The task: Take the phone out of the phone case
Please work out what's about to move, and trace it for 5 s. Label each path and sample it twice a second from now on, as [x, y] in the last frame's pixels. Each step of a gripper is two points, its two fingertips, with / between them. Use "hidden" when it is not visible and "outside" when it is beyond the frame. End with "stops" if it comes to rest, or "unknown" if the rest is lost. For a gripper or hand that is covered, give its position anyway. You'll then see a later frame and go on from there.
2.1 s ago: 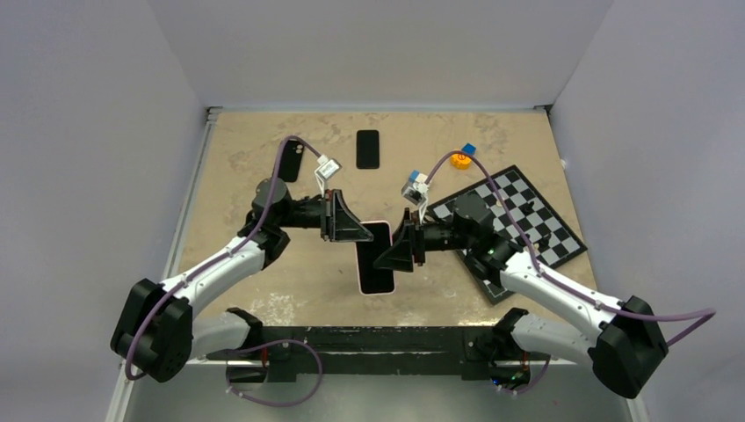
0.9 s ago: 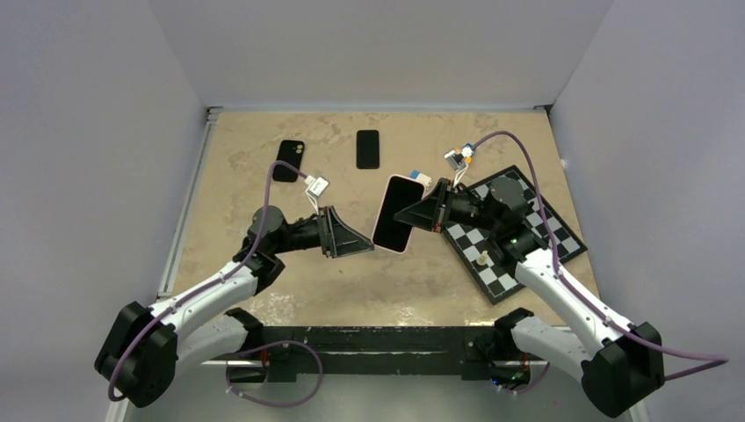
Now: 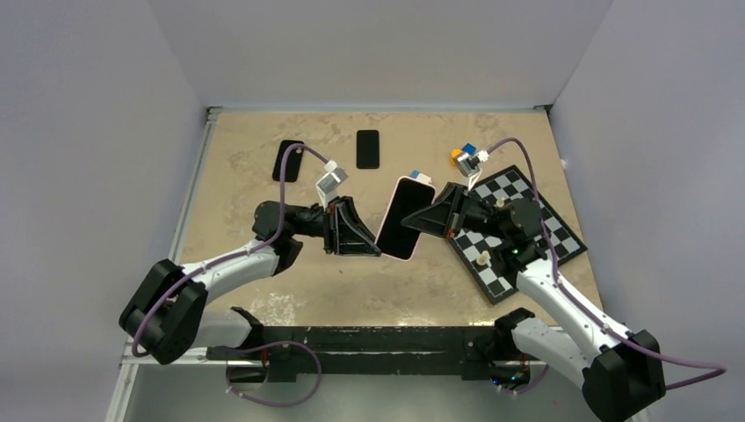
black smartphone: [405, 218] [410, 216] [405, 218] [401, 212] [399, 202] [399, 196] [395, 192] [388, 194] [383, 205] stops
pink phone case: [405, 218] [410, 216] [405, 218] [401, 212] [399, 202] [399, 196] [395, 192] [388, 194] [383, 205] stops
robot's left gripper: [383, 247]/[381, 249] [385, 243]/[383, 247] [383, 246]/[382, 249] [385, 246]/[384, 248] [385, 235]/[387, 238] [386, 230]/[388, 231] [384, 230]/[385, 231] [377, 220]/[379, 220] [377, 231]/[379, 231] [382, 228]/[383, 229] [385, 224]/[386, 225]
robot's right gripper: [402, 222]/[401, 221] [408, 220]/[406, 219] [406, 223]/[404, 222] [392, 213]/[391, 211] [391, 198]/[390, 197] [390, 190]/[389, 189] [385, 189]/[385, 189] [383, 178]/[382, 179] [373, 202]/[372, 203] [368, 201]/[369, 200] [363, 224]/[375, 218]

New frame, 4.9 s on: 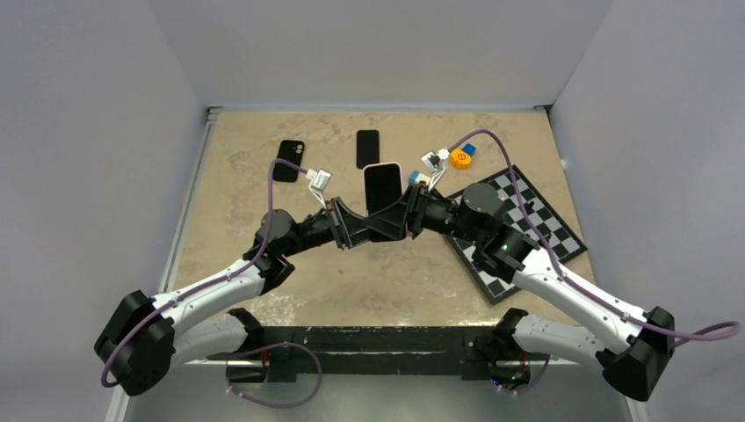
black smartphone: [385, 202] [367, 182] [364, 180] [364, 179] [364, 178] [361, 177] [355, 176] [351, 179] [354, 183] [355, 189] [384, 196]
pink phone case: [385, 202] [367, 182] [364, 180] [364, 179] [364, 178] [361, 177] [355, 176] [351, 179] [354, 182] [348, 189] [322, 200]
robot's left gripper: [386, 225]/[386, 225] [374, 206]/[374, 207] [372, 203]/[373, 203] [373, 203]/[373, 203] [373, 202]/[373, 202] [372, 201]/[372, 201] [366, 201]/[367, 201] [362, 203]/[363, 203] [366, 205]/[367, 205] [357, 214]/[359, 214] [316, 226]/[320, 227]
robot's right gripper: [362, 222]/[373, 216] [388, 234]/[401, 229] [380, 230]/[386, 231] [383, 212]/[386, 216] [384, 210]/[386, 213] [380, 205]/[382, 209] [377, 202]/[379, 206] [376, 201]/[377, 205] [371, 193]/[372, 197] [368, 202]/[368, 202] [399, 211]/[399, 211]

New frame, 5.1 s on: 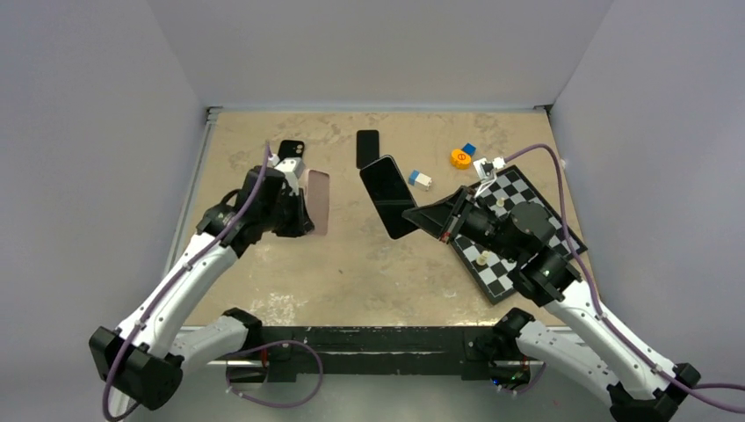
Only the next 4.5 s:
black smartphone: [390, 197] [394, 206] [393, 212] [388, 207] [386, 188] [393, 163] [390, 142] [389, 141] [392, 148] [392, 148]
pink phone case: [317, 203] [295, 213] [285, 203] [283, 207] [282, 213] stops
robot's left gripper: [308, 225]/[312, 226] [283, 229]/[286, 229] [280, 217]/[282, 216] [274, 222]/[279, 220] [252, 223]/[273, 218] [268, 199]/[294, 200] [275, 190]/[301, 192] [279, 189]/[304, 191] stops
robot's right gripper: [405, 211]/[405, 211] [410, 222]/[410, 222] [409, 225]/[409, 225] [401, 220]/[402, 220] [397, 199]/[398, 199] [402, 176]/[403, 176] [394, 148]/[395, 148] [390, 146]/[394, 149] [395, 146]/[413, 155] [427, 180]/[452, 180]

